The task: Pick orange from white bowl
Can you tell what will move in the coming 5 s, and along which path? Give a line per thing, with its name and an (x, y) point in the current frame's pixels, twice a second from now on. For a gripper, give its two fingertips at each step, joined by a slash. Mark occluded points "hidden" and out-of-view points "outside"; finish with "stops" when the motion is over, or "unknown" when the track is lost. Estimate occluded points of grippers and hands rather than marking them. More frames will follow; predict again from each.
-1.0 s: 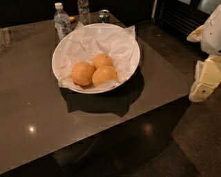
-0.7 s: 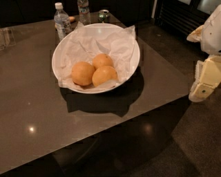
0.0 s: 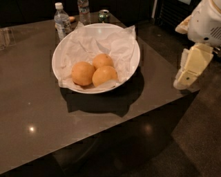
robot gripper: (178, 87)/(176, 30) (152, 73)/(150, 23) (144, 68)/(142, 19) (130, 72)/(132, 26) (113, 71)/(116, 29) (110, 69)/(114, 37) (107, 69)/(109, 42) (104, 75)/(107, 51) (103, 79)/(106, 56) (103, 82)/(107, 60) (104, 85)/(107, 64)

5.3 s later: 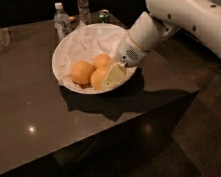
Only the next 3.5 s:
orange: (103, 79) (102, 79) (102, 79) (103, 78) (103, 78) (108, 73) (113, 65) (117, 58)
robot gripper: (104, 87)/(107, 66) (103, 87)/(107, 67) (103, 87)/(107, 68) (103, 87)/(107, 69) (103, 87)/(107, 70) (108, 83)/(112, 65) (113, 77)/(117, 56) (117, 72)/(121, 49)

